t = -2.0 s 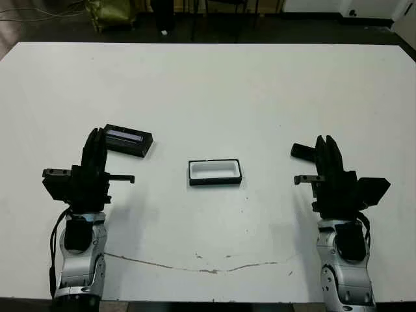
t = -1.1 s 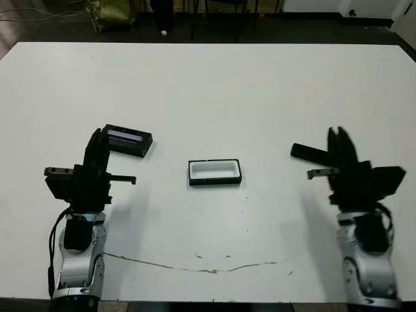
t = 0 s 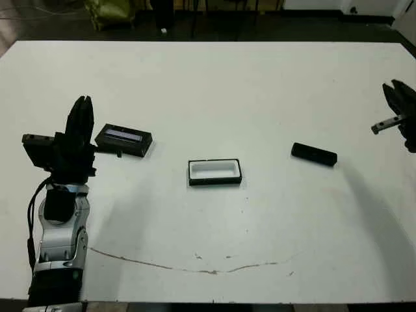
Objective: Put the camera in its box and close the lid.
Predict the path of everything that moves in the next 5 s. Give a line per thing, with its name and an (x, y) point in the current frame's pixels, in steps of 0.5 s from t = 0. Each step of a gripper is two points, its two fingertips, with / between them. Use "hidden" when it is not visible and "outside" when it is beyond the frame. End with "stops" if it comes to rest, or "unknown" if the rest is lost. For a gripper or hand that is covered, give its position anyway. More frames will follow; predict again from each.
left gripper: (82, 96)/(88, 96) (85, 101)/(92, 101) (86, 102)/(92, 102) (86, 102)/(92, 102) (86, 103)/(92, 103) (87, 105)/(94, 105) stops
right gripper: (383, 84)/(392, 80) (356, 106)/(362, 101) (337, 124)/(342, 119) (322, 139)/(329, 129) (313, 148)/(327, 127) (309, 161)/(333, 123) (305, 160)/(329, 128) (302, 157)/(328, 128) (300, 154)/(317, 134) stops

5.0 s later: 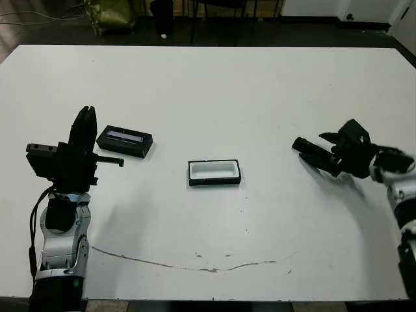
right gripper: (299, 154)/(318, 135) (297, 152)/(320, 140) (295, 154)/(317, 139) (294, 155)/(317, 140) (296, 153)/(320, 137) (297, 152)/(320, 135) (298, 151)/(318, 130) (301, 149)/(322, 126) (302, 148)/(318, 136) (301, 149)/(313, 143) (297, 153)/(306, 146)

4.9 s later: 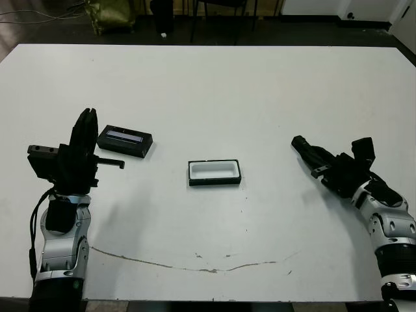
small black camera: (310, 153) (294, 153) (272, 152) (254, 154) (248, 151) (250, 153) (249, 153) (244, 158) (240, 165) (234, 167) (230, 167)
left gripper: (87, 109)/(94, 109) (87, 109)/(94, 109) (87, 109)/(94, 109) (88, 110)/(95, 110) (89, 110)/(96, 110) (91, 112)/(97, 112) (93, 114)/(99, 114) (97, 114)/(103, 114) (100, 115)/(105, 115) stops
right gripper: (300, 152)/(309, 146) (286, 154)/(294, 145) (265, 156)/(272, 143) (246, 161)/(251, 144) (238, 159)/(243, 140) (241, 159)/(245, 144) (241, 159)/(244, 146) (237, 165)/(240, 152) (233, 172)/(236, 159) (228, 173)/(230, 160) (227, 170)/(229, 151)

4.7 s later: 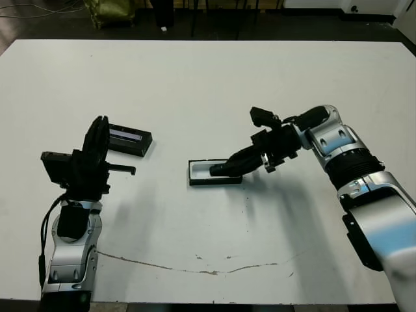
right gripper: (226, 174)/(228, 161) (228, 167)/(229, 145) (230, 161)/(231, 129) (236, 165)/(244, 125) (244, 173)/(261, 125) (247, 177)/(252, 156) (261, 169)/(265, 130) (259, 173)/(266, 120) (257, 177)/(259, 126) (254, 181)/(252, 133) (250, 179)/(246, 137)

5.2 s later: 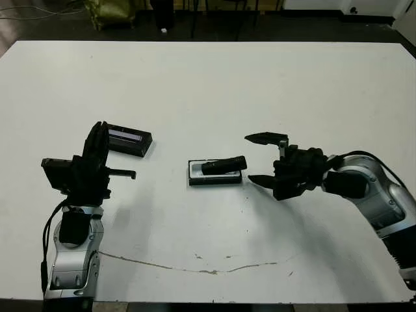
small black camera: (224, 165) (224, 165) (224, 165) (223, 167) (223, 165) (232, 152) (240, 140) (235, 160) (231, 163) (226, 167) (225, 165)
left gripper: (99, 122)/(105, 122) (99, 122)/(105, 122) (99, 122)/(105, 122) (99, 123)/(105, 123) (99, 123)/(105, 123) (100, 123)/(106, 123) (101, 123)/(107, 124) (101, 124)/(107, 125) (102, 125)/(108, 126) (105, 127)/(111, 127) (108, 128)/(113, 128)
right gripper: (248, 176)/(244, 137) (244, 174)/(240, 145) (241, 173)/(237, 148) (240, 170)/(236, 154) (241, 166)/(237, 152) (250, 156)/(247, 141) (259, 146)/(256, 129) (255, 165)/(250, 148) (250, 169)/(247, 153) (246, 174)/(242, 158) (243, 173)/(240, 156)

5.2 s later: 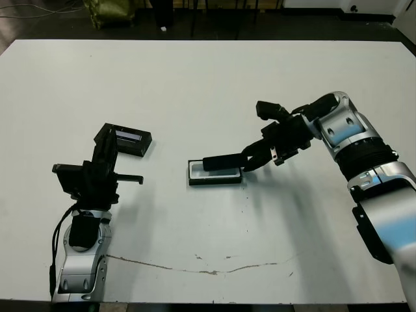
small black camera: (225, 162) (225, 161) (222, 164) (222, 166) (220, 166) (214, 168) (212, 166) (214, 169) stops
left gripper: (108, 128)/(114, 129) (109, 128)/(114, 129) (109, 129)/(114, 129) (109, 129)/(114, 129) (108, 129)/(114, 130) (108, 129)/(114, 130) (107, 131)/(114, 131) (106, 132)/(112, 132) (104, 131)/(110, 131) (98, 128)/(104, 128) (96, 123)/(102, 124)
right gripper: (243, 170)/(240, 154) (243, 170)/(240, 153) (241, 171)/(237, 155) (241, 172)/(237, 155) (240, 173)/(235, 156) (235, 183)/(229, 159) (235, 197)/(226, 157) (235, 151)/(239, 107) (249, 113)/(270, 76) (284, 122)/(301, 111) (307, 143)/(318, 139)

